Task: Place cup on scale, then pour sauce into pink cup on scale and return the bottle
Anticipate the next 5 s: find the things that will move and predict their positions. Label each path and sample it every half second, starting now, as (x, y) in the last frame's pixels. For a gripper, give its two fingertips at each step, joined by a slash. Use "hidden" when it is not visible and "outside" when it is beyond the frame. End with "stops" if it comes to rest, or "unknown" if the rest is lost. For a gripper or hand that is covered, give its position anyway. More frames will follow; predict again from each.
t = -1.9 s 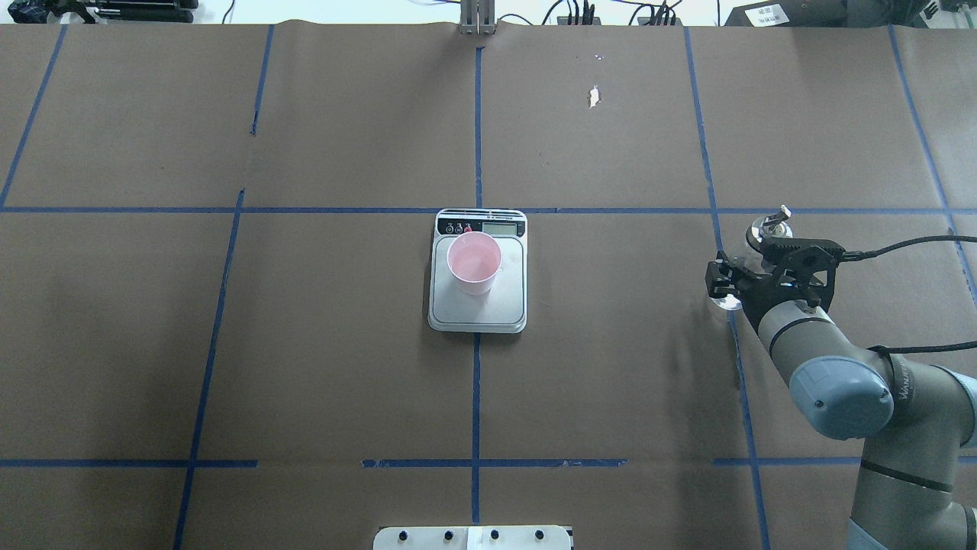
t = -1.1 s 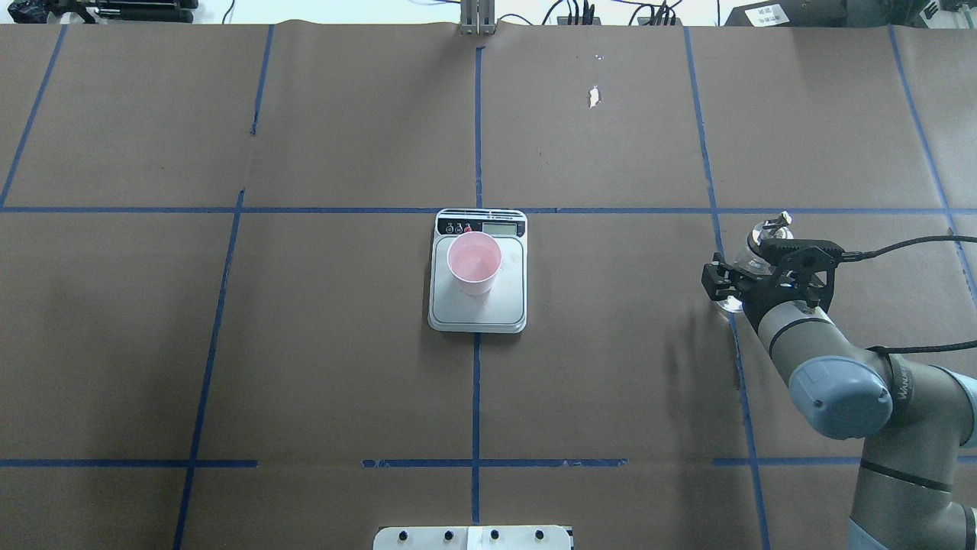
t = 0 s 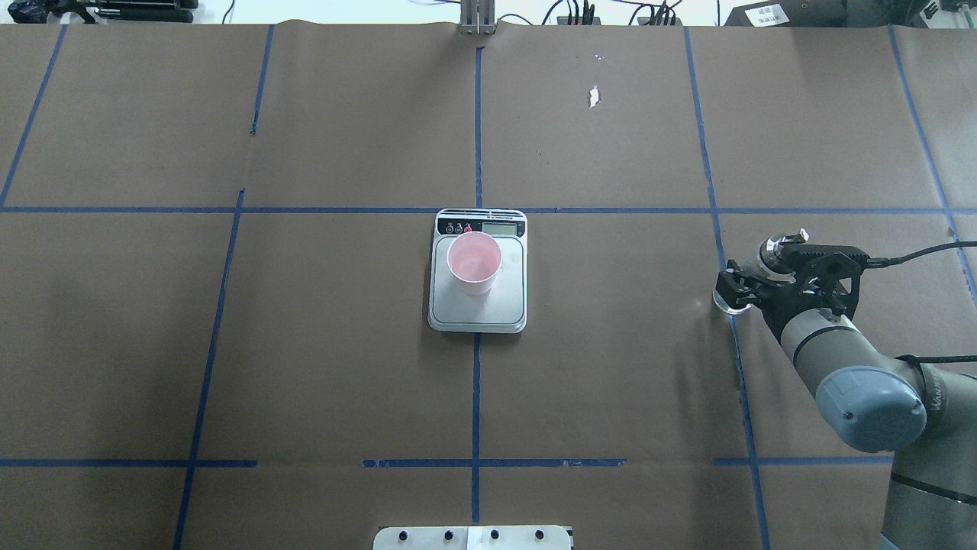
robot's right gripper: (731, 266)/(792, 268) (724, 283)/(784, 285) (754, 323)/(818, 322) (808, 311)/(879, 315) (941, 269)/outside outside outside outside outside outside outside

